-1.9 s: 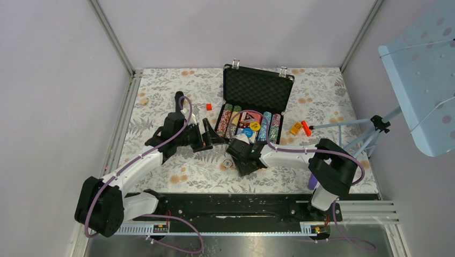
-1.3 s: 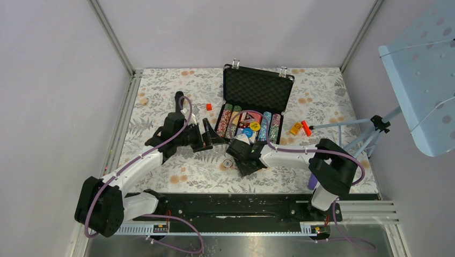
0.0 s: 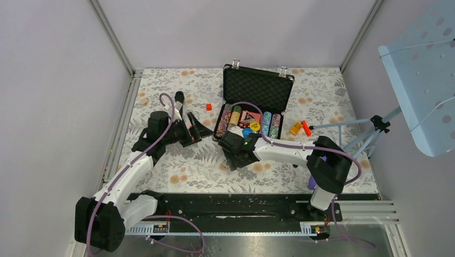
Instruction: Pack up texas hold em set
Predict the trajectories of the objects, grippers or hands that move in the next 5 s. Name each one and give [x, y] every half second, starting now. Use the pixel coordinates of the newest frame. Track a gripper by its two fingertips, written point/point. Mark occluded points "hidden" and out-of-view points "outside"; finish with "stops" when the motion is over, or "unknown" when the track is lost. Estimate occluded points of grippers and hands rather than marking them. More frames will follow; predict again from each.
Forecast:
robot's right gripper: [235, 167]/[247, 162] [233, 165]/[243, 161] [234, 165]/[242, 163] [236, 168]/[242, 166] [236, 176]/[245, 171] [236, 173]/[249, 167] [237, 172]/[248, 168] [238, 172]/[245, 169] [238, 172]/[245, 169] [238, 169]/[244, 167] [238, 169]/[249, 164]

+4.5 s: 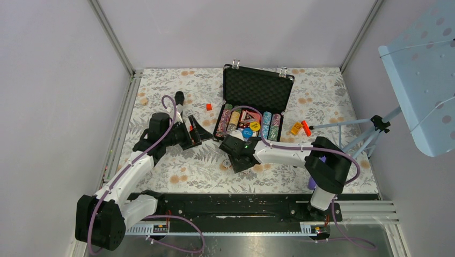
white poker chip: [227, 163] [227, 163] [227, 163] [227, 163] [227, 163] [227, 163] [227, 163] [227, 163] [227, 163] [226, 163] [215, 167]
robot's right gripper: [238, 169]/[244, 166] [238, 169]/[249, 165] [241, 171]/[250, 168] [242, 171]/[249, 168] [242, 171]/[249, 168] [242, 171]/[249, 168] [247, 170]/[247, 170] [242, 171]/[252, 167] [238, 171]/[249, 167] [243, 169]/[244, 169] [243, 169]/[243, 169]

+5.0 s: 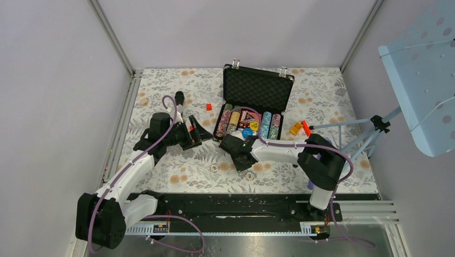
robot's right gripper: [243, 169]/[243, 169] [241, 169]/[250, 165] [245, 177]/[257, 172] [246, 177]/[254, 174] [246, 177]/[253, 174] [245, 176]/[252, 173] [248, 173]/[250, 172] [249, 167]/[251, 166] [251, 169]/[261, 165] [249, 170]/[259, 167] [251, 170]/[258, 168]

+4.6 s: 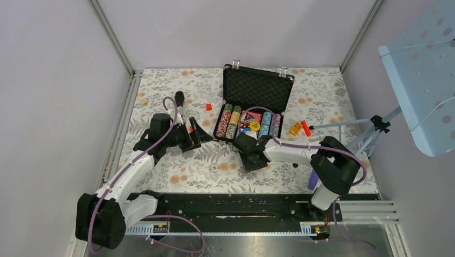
robot's right gripper: [249, 170]/[258, 167] [252, 170]/[259, 167] [251, 162]/[260, 159] [261, 166]/[274, 163] [261, 166]/[271, 164] [262, 165]/[270, 164] [261, 158]/[269, 157] [269, 164]/[282, 162] [266, 163]/[278, 163] [265, 164]/[275, 163] [249, 170]/[260, 168]

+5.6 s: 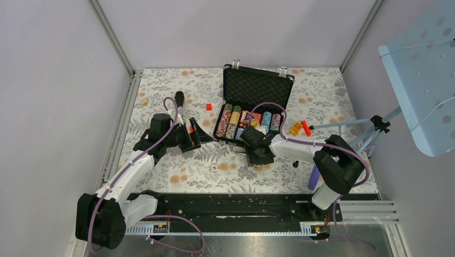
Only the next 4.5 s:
white poker chip: [259, 167] [259, 167] [259, 165] [259, 165] [260, 165] hidden [296, 153] [296, 153] hidden hidden
robot's right gripper: [252, 165]/[264, 163] [253, 164]/[264, 162] [254, 163]/[262, 162] [254, 163]/[262, 161] [256, 164]/[264, 162] [253, 157]/[261, 155] [273, 148]/[284, 149] [291, 144]/[303, 149] [288, 142]/[297, 147] [287, 149]/[296, 153]

